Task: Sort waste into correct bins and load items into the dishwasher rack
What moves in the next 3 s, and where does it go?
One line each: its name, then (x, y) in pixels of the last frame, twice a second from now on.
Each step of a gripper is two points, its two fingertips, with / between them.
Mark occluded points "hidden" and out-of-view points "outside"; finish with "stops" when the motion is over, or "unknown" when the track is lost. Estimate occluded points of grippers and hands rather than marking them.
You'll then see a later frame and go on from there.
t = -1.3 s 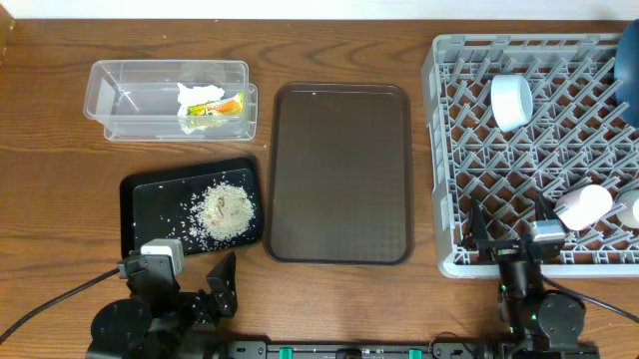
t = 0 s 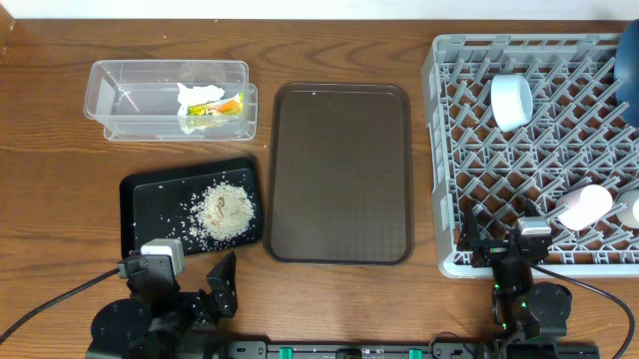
robot's left gripper: (178, 252)/(231, 255) (170, 255)/(223, 253) (176, 227)/(225, 223) (174, 197)/(226, 199) (185, 202)/(235, 206) stops

